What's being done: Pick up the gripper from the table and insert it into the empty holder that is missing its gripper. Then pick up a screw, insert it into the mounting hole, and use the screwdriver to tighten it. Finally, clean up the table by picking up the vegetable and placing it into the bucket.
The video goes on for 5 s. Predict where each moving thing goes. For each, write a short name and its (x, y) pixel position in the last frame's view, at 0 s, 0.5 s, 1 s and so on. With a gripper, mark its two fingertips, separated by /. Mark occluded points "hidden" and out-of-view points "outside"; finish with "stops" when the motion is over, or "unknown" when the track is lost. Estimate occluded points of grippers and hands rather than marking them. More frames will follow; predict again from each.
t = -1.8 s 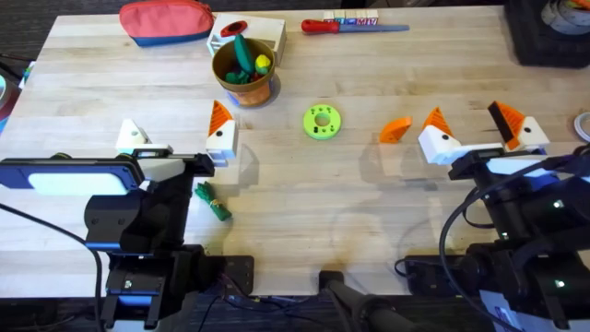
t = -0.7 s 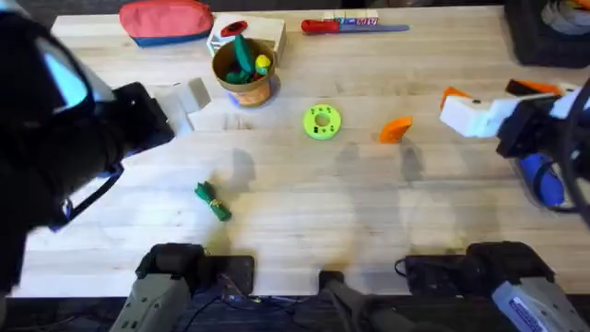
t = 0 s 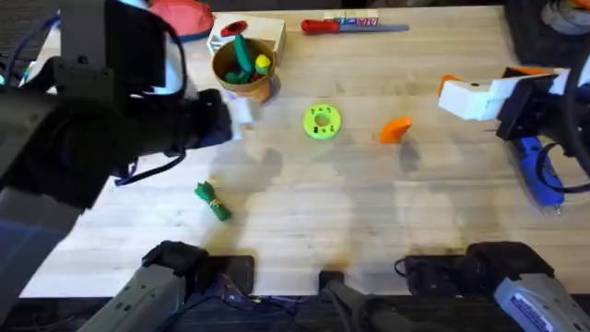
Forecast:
orange gripper finger: (395, 130) (395, 130) (395, 130) (395, 130) (395, 130) (395, 130) (395, 130) (395, 130) (395, 130) (395, 130) (411, 106)
left gripper: (235, 92)/(259, 113) (244, 69)/(297, 106) (254, 46)/(335, 100) (252, 47)/(347, 105) (234, 84)/(321, 128) (219, 113)/(300, 146) (218, 113)/(300, 145) (234, 116)/(311, 159) (252, 126)/(321, 179) (270, 137)/(331, 200) (270, 137)/(331, 200)
right gripper: (445, 76)/(506, 69) (445, 76)/(506, 69) (445, 76)/(506, 69) (445, 76)/(506, 69) (445, 76)/(506, 69) (445, 76)/(506, 69) (445, 76)/(506, 69) (442, 83)/(502, 77) (418, 108)/(460, 94) (389, 136)/(408, 113) (410, 111)/(425, 92)

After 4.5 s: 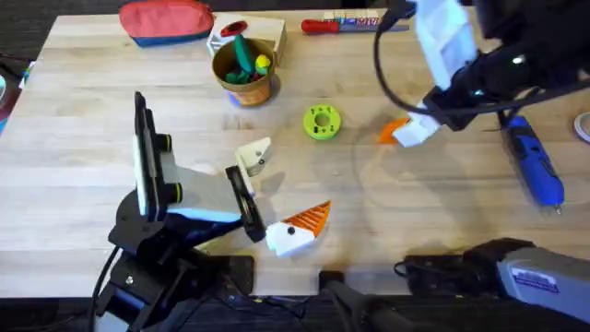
orange gripper finger: (395, 130) (411, 106) (427, 82) (443, 58) (414, 84) (344, 133) (313, 145) (294, 148) (289, 150) (282, 150) (274, 149)
left gripper: (270, 137)/(331, 200) (270, 137)/(331, 200) (270, 137)/(331, 200) (270, 137)/(331, 200) (270, 137)/(331, 200) (270, 137)/(331, 200) (270, 137)/(331, 200) (269, 137)/(331, 199) (268, 135)/(330, 198) (265, 134)/(328, 195) (261, 132)/(325, 188)
right gripper: (389, 136)/(408, 113) (410, 111)/(425, 92) (431, 85)/(441, 72) (452, 60)/(457, 52) (421, 85)/(426, 81) (354, 127)/(357, 134) (324, 138)/(329, 147) (308, 139)/(313, 150) (302, 139)/(308, 151) (292, 138)/(298, 150) (278, 136)/(285, 148)

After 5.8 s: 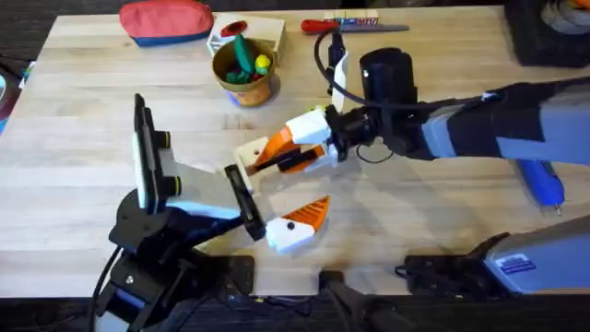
small black screw: hidden hidden (316, 129) (316, 129) (316, 129) hidden hidden hidden (336, 96) (332, 88) hidden
left gripper: (267, 136)/(329, 195) (287, 145)/(330, 197) (302, 151)/(330, 198) stops
right gripper: (261, 156)/(279, 167) (288, 96)/(303, 113) (310, 60)/(323, 76) (309, 112)/(324, 105) (306, 132)/(322, 122) (309, 137)/(323, 125) (312, 133)/(320, 126) (314, 128)/(320, 124) (329, 101)/(335, 98) (308, 97)/(313, 94) (266, 127)/(272, 123)

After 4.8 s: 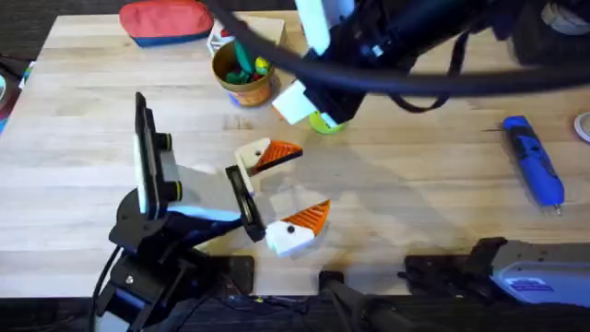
orange gripper finger: (276, 155) (276, 155) (276, 155) (276, 155) (276, 155) (276, 155) (276, 155) (276, 155) (276, 155) (280, 161) (289, 177)
small black screw: hidden hidden hidden hidden hidden hidden hidden (258, 150) (258, 150) (261, 157) (268, 177)
left gripper: (302, 151)/(330, 199) (302, 151)/(330, 199) (302, 151)/(330, 199) (302, 151)/(330, 199) (302, 151)/(330, 199) (303, 152)/(331, 200) (303, 152)/(330, 200) (303, 151)/(330, 199) (303, 151)/(330, 199) (307, 157)/(326, 192) (315, 172)/(316, 174)
right gripper: (276, 115)/(281, 112) (252, 144)/(257, 140) (253, 147)/(259, 143) (254, 148)/(260, 145) (255, 149)/(260, 145) (255, 151)/(261, 148) (247, 164)/(265, 142) (249, 160)/(276, 115) (307, 156)/(340, 98) (355, 175)/(390, 108) (374, 219)/(398, 145)

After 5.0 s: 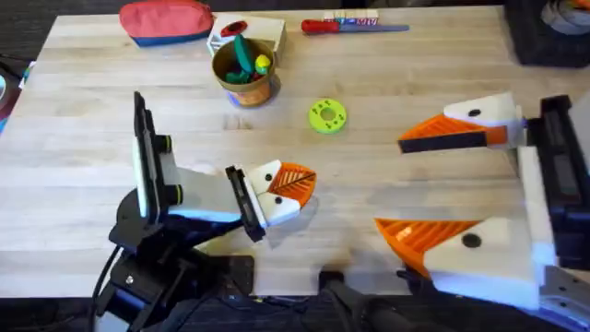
blue electric screwdriver: hidden hidden (534, 161) (534, 161) (534, 161) (534, 161) (534, 161) (534, 161) (539, 147) (546, 130) (558, 105)
right gripper: (374, 219)/(398, 145) (413, 161)/(451, 121) (452, 103)/(504, 96) (492, 107)/(545, 109) (501, 140)/(551, 137) (496, 152)/(546, 145) (494, 154)/(544, 146) (501, 151)/(534, 142) (513, 133)/(542, 127) (526, 113)/(555, 110) (549, 85)/(571, 86)

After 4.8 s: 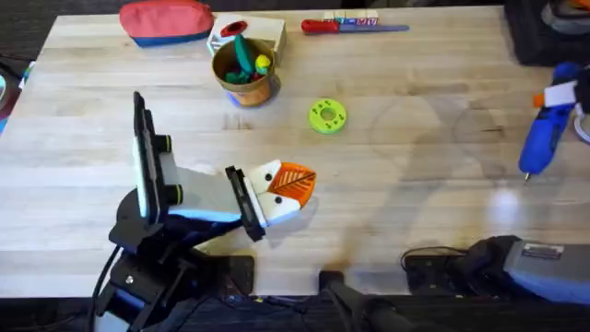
blue electric screwdriver: (550, 119) (569, 83) (515, 73) (412, 80) (310, 87) (287, 87) (285, 85) (277, 87) (276, 91) (279, 88) (298, 55)
right gripper: (534, 101)/(563, 100) (571, 61)/(582, 67) (517, 56)/(527, 54) (402, 74)/(422, 56) (287, 91)/(318, 57) (262, 94)/(295, 56) (259, 93)/(293, 55) (253, 94)/(286, 57) (253, 97)/(285, 59) (257, 91)/(289, 53) (276, 50)/(313, 17)

